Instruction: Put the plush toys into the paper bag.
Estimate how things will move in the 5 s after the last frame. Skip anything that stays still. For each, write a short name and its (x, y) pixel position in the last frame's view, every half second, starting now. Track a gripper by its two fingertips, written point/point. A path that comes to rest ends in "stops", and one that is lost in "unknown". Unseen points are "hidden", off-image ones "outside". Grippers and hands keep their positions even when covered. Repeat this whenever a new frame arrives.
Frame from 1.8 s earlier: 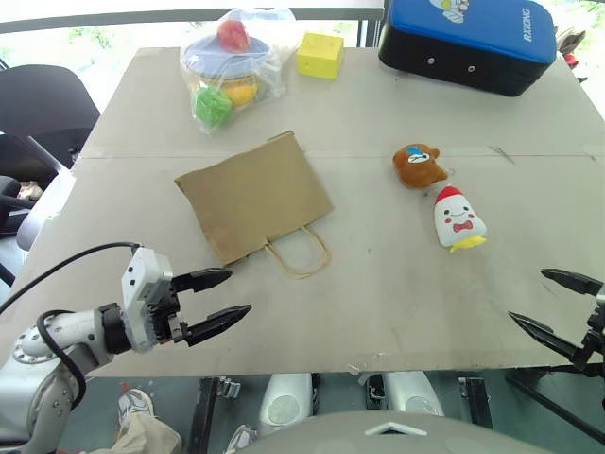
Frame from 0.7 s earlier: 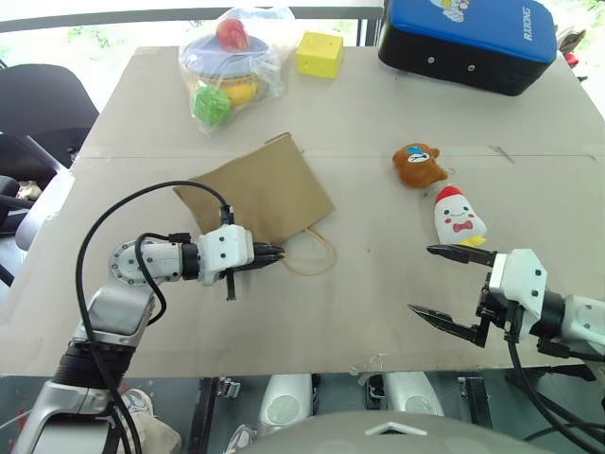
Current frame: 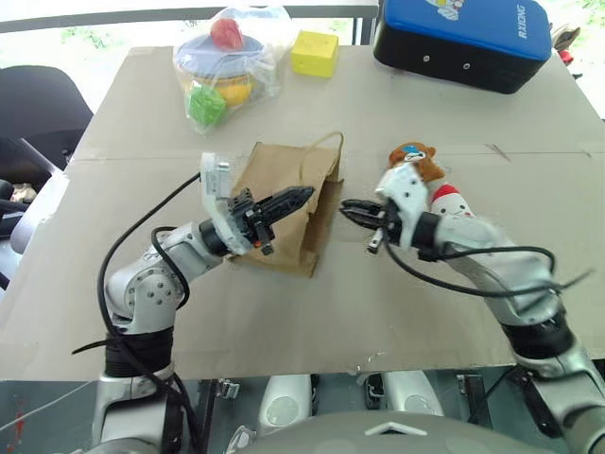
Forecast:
brown paper bag: (284, 208) (275, 208) (269, 191) (274, 184) (283, 189) (286, 189) (285, 191) (284, 201) (283, 210) (284, 223) (288, 233)
white plush toy with red hat: (458, 219) (450, 216) (448, 215) (451, 216) (451, 216) (446, 213) (334, 194) hidden hidden hidden hidden
brown bear plush toy: (414, 164) (409, 164) (408, 164) (411, 163) (412, 163) (414, 163) (416, 162) (414, 161) (412, 161) (406, 160) (378, 131)
left gripper: (313, 187)/(315, 190) (308, 172)/(310, 175) (280, 140)/(282, 144) (275, 133)/(277, 136) (295, 146)/(297, 149) (298, 149)/(300, 151) (303, 140)/(305, 144) (301, 135)/(303, 139) (299, 130)/(301, 134) (302, 136)/(304, 140) (292, 155)/(293, 159)
right gripper: (341, 202)/(339, 209) (300, 221)/(300, 230) (278, 212)/(280, 224) (321, 176)/(303, 202) (414, 190)/(393, 209) (452, 215)/(444, 215) (342, 187)/(333, 195) (373, 169)/(356, 179) (403, 151)/(380, 164) (407, 144)/(392, 155) (380, 124)/(374, 137)

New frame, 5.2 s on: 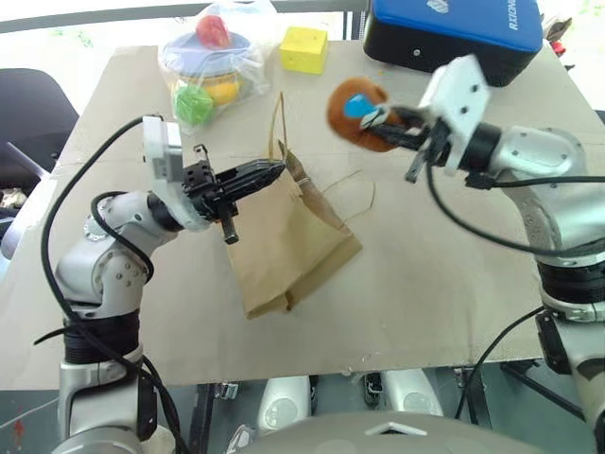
brown paper bag: (289, 235) (275, 245) (261, 255) (269, 248) (269, 248) (269, 248) (276, 229) (317, 176) (293, 161) (289, 161) (281, 159)
white plush toy with red hat: hidden hidden hidden (291, 230) hidden hidden hidden (338, 174) hidden hidden hidden
brown bear plush toy: (364, 114) (342, 165) (320, 216) (340, 206) (337, 214) (337, 214) (311, 190) (317, 178) (272, 163) (268, 164) (261, 165)
left gripper: (284, 162)/(285, 166) (288, 164)/(290, 168) (293, 166)/(295, 170) (285, 178)/(287, 182) (289, 183)/(291, 186) (287, 182)/(289, 185) (281, 157)/(283, 161) (271, 106)/(274, 109) (272, 89)/(274, 93) (269, 104)/(271, 108) (196, 123)/(212, 143)
right gripper: (371, 111)/(365, 126) (333, 158)/(335, 183) (295, 205)/(304, 241) (370, 185)/(357, 214) (377, 202)/(360, 219) (358, 207)/(355, 211) (342, 162)/(340, 166) (357, 66)/(354, 74) (430, 44)/(423, 55) (364, 151)/(338, 193) (306, 189)/(304, 196)

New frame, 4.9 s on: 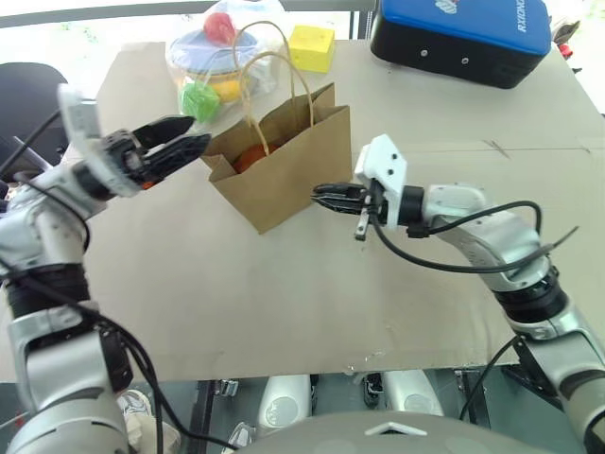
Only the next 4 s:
brown paper bag: (282, 159) (280, 159) (268, 164) (256, 163) (255, 163) (261, 157) (340, 161) (374, 185) (383, 198)
brown bear plush toy: (261, 165) (261, 165) hidden (241, 172) hidden hidden hidden hidden hidden
left gripper: (195, 118)/(211, 137) (203, 141)/(218, 169) (218, 165)/(229, 199) (211, 172)/(229, 209) (214, 177)/(249, 206) (216, 179)/(239, 186) (273, 165)/(285, 168) (309, 176)/(320, 185) (314, 179)/(328, 201)
right gripper: (313, 189)/(311, 197) (277, 186)/(276, 194) (264, 182)/(263, 188) (260, 177)/(259, 184) (256, 177)/(254, 184) (275, 173)/(273, 181) (380, 205)/(368, 239) (467, 210)/(440, 259) (503, 205)/(470, 256)

